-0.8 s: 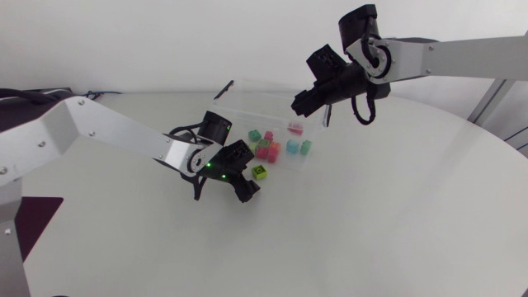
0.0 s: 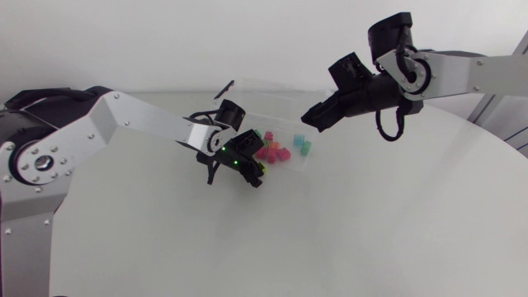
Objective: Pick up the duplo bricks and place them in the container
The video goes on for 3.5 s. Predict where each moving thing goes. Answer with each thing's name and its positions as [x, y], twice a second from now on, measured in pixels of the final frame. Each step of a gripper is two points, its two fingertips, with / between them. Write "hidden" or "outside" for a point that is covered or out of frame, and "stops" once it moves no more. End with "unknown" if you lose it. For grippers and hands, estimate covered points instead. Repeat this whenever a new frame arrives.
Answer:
lime green duplo brick: [260, 169] hidden hidden [252, 123] [246, 137] stops
robot's left gripper: [256, 171]/[261, 178] [233, 145]/[238, 153] [243, 90]/[251, 96] [248, 94]/[263, 106] [216, 77]/[242, 94] [161, 73]/[194, 90] [100, 95]/[146, 111] [44, 128]/[102, 138]
robot's right gripper: [300, 124]/[320, 111] [311, 144]/[332, 129] [318, 154]/[340, 138] [322, 156]/[346, 139] [344, 147]/[374, 129] [381, 153]/[417, 137] [402, 170]/[445, 153] [421, 183]/[473, 168]

